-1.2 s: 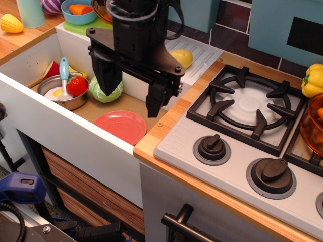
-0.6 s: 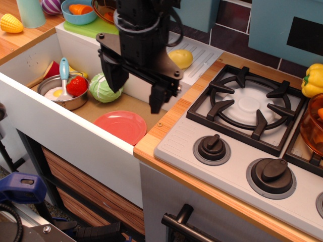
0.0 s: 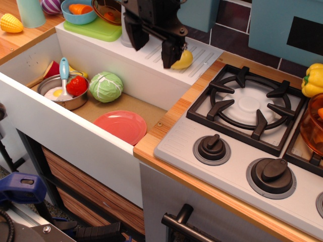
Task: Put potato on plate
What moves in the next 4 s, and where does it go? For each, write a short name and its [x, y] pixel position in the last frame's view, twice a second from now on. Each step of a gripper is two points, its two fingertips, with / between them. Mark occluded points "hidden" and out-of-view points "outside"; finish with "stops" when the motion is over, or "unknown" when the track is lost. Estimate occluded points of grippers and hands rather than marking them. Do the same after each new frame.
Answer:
yellow potato: [180, 58] [180, 58] [180, 58] [179, 58] [178, 58] [173, 56] [158, 58] [139, 88] [120, 110]
black robot gripper: [137, 50]/[167, 68] [159, 46]/[183, 63] [176, 48]/[197, 63] [175, 52]/[196, 68] [168, 56]/[189, 71] [162, 60]/[180, 71] [146, 65]/[165, 76] [126, 96]/[148, 106] [107, 117]/[129, 128]

